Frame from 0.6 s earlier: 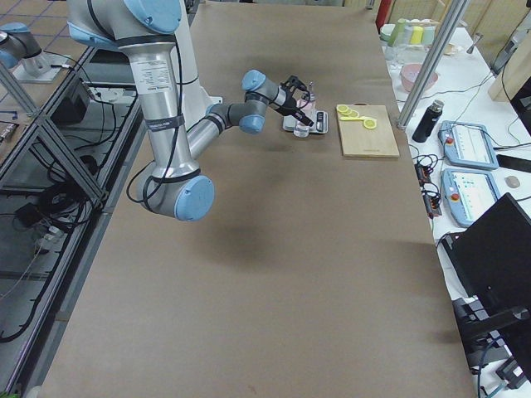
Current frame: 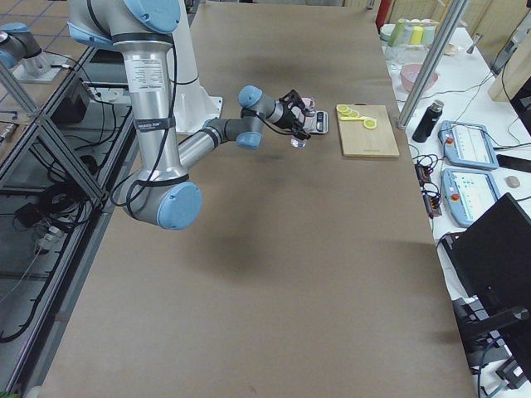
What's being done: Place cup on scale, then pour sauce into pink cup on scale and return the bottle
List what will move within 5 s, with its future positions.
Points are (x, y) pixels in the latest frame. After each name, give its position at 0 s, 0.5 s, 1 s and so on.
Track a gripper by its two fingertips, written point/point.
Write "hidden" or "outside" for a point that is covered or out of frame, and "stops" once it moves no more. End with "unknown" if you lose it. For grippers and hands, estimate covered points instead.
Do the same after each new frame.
clear glass sauce bottle: (303, 127) (302, 137) (301, 146) (300, 156) (300, 158) (299, 159) stops
robot's right gripper: (304, 128)/(310, 138) (302, 145)/(308, 156) (301, 154)/(307, 165) (301, 155)/(307, 166) (301, 157)/(307, 167) (300, 156)/(307, 167) (298, 152)/(307, 166) (295, 157)/(304, 171) (293, 157)/(302, 171) (290, 157)/(299, 172) (285, 165)/(293, 180)

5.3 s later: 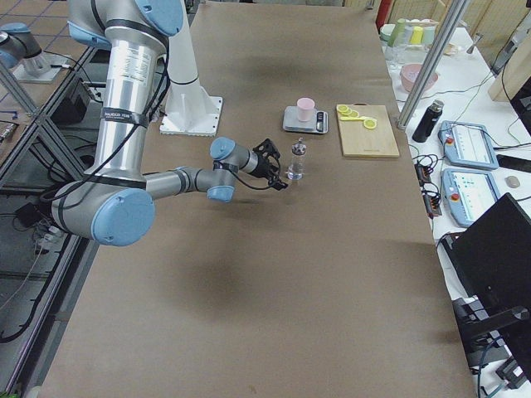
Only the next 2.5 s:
robot's right gripper: (278, 172)/(287, 187) (285, 181)/(293, 197) (302, 191)/(308, 208) (317, 208)/(323, 229) (321, 220)/(326, 244) (318, 233)/(319, 260)

